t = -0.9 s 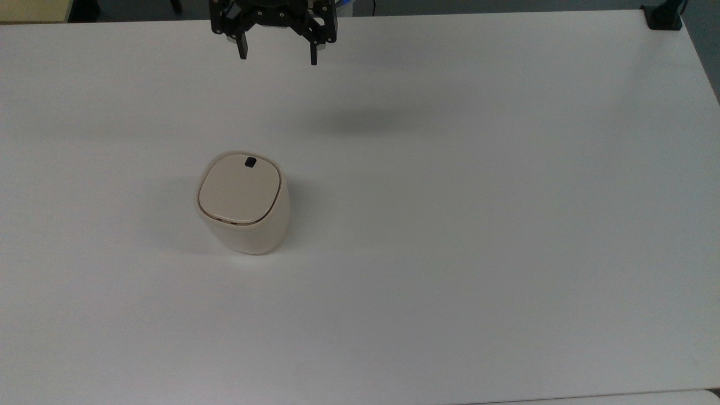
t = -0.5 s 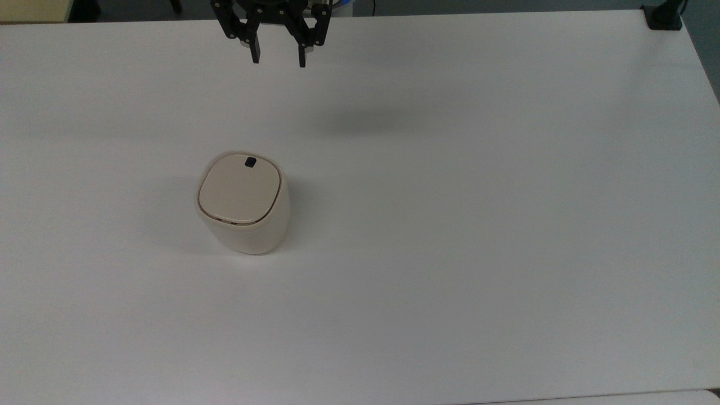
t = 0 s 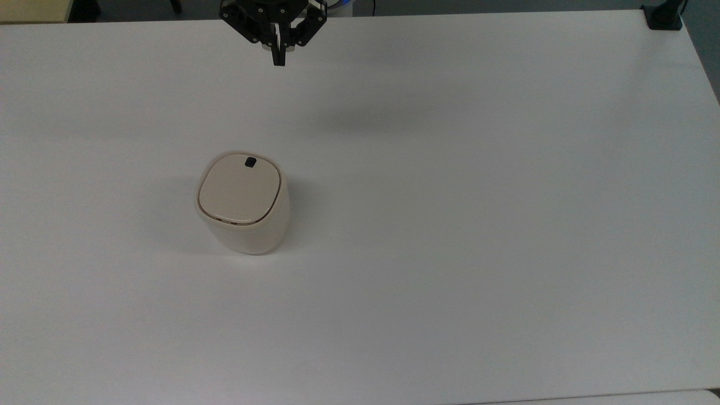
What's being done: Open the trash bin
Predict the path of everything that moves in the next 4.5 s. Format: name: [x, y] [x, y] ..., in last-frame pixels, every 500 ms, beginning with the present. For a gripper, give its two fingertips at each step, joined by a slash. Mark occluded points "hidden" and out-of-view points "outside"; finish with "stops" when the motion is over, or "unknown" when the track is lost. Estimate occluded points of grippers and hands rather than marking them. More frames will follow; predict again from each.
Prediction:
cream trash bin lid: [238, 189] [238, 189] [238, 189] [238, 189] [238, 189] [238, 189] [237, 190] [223, 197] stops
gripper: [280, 63]/[283, 63] [278, 69]/[278, 69] [254, 132]/[255, 133] [252, 168]/[252, 168] [249, 175]/[250, 175] [249, 175]/[249, 176] [265, 126]/[266, 126] [280, 67]/[280, 67] [281, 46]/[285, 46] [258, 42]/[306, 43]

